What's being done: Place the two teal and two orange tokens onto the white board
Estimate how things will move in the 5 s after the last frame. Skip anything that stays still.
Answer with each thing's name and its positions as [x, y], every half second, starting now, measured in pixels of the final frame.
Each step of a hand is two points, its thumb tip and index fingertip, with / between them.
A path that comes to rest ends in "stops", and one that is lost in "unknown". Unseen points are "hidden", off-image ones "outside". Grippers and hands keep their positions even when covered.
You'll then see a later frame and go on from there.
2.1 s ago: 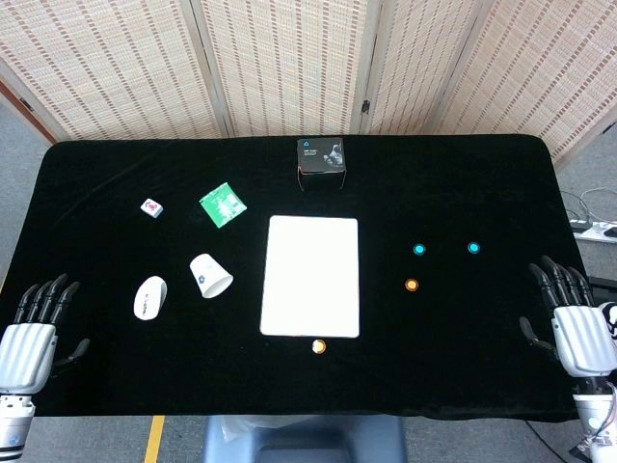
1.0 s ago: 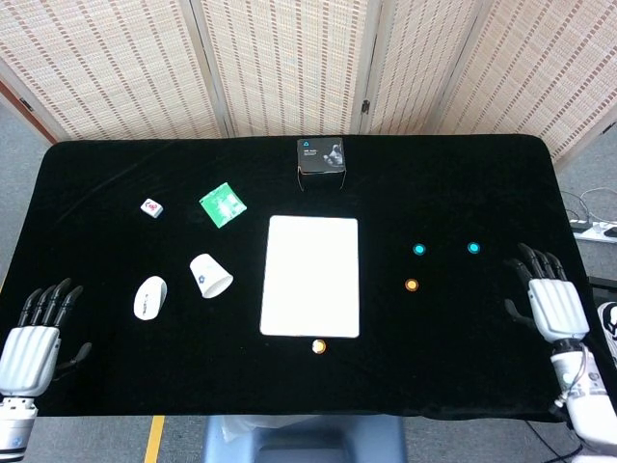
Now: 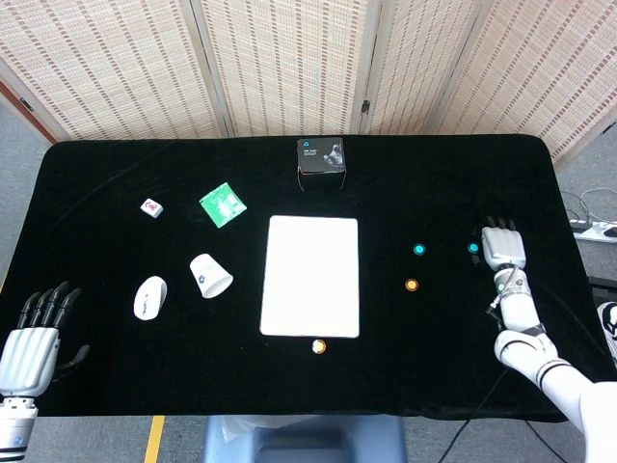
teal round token: [473, 248] [473, 248] [473, 248] [464, 245] [424, 252] [346, 286] [311, 304] [307, 308] stops
left robot hand: [88, 346]/[79, 289] [84, 348]/[76, 290] [84, 348]/[75, 290] [83, 348]/[75, 290] [81, 347]/[72, 290] [78, 348]/[67, 291] [75, 349]/[64, 293] [74, 350]/[63, 293] [79, 349]/[69, 292] stops
right robot hand: [473, 255]/[475, 230] [470, 255]/[471, 236] [473, 253]/[474, 237] [465, 252]/[465, 236] [426, 259]/[422, 242] [350, 293]/[338, 274] [322, 304]/[304, 281] [342, 285]/[322, 253] [401, 258]/[394, 231] [419, 255]/[414, 235] [419, 255]/[416, 238]

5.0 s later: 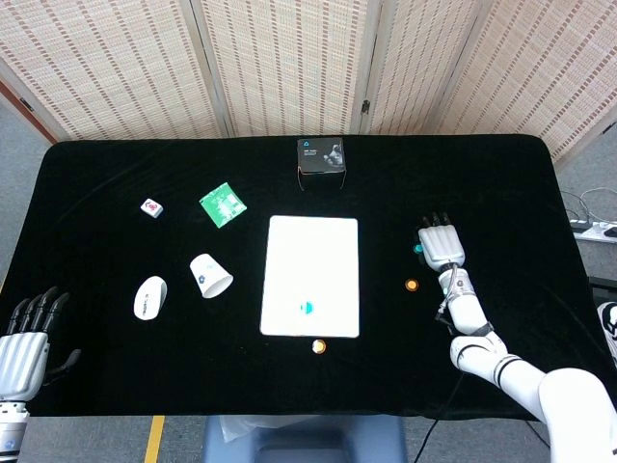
teal round token: [418, 248] [406, 255] [367, 273] [330, 300] [324, 308] stops
right robot hand: [419, 255]/[416, 238] [408, 261]/[403, 245] [371, 280]/[362, 261] [336, 308]/[321, 288] [329, 314]/[313, 295] [332, 310]/[312, 286] [372, 295]/[355, 266] [406, 291]/[395, 265] [413, 293]/[404, 272] stops

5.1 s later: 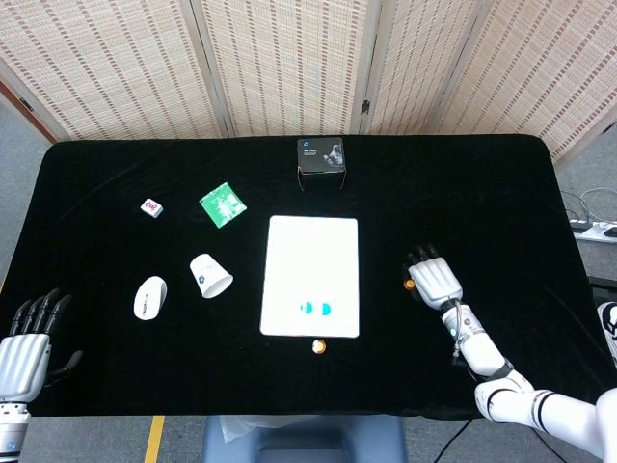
orange round token: [410, 284] [363, 273] [324, 266] [310, 267] stops
right robot hand: [413, 291]/[405, 273] [367, 281]/[356, 261] [328, 275]/[315, 253] [315, 276]/[297, 249] [326, 294]/[305, 269] [328, 330]/[311, 314] [323, 350]/[307, 337] [322, 351]/[304, 339] [321, 351]/[304, 340] [320, 350]/[304, 339] [323, 332]/[305, 318]

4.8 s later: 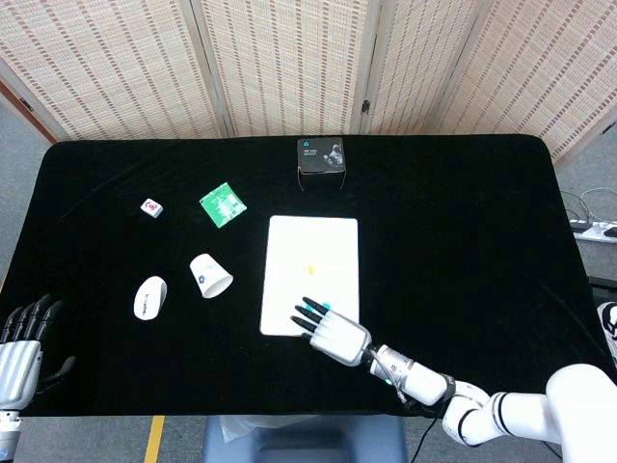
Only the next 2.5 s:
orange round token: hidden [324, 297] [328, 273] [325, 267] stops
right robot hand: [319, 347]/[302, 335] [330, 303]/[311, 285] [333, 280]/[317, 259] [329, 275]/[314, 254] [327, 276]/[312, 252] [343, 264]/[324, 233]

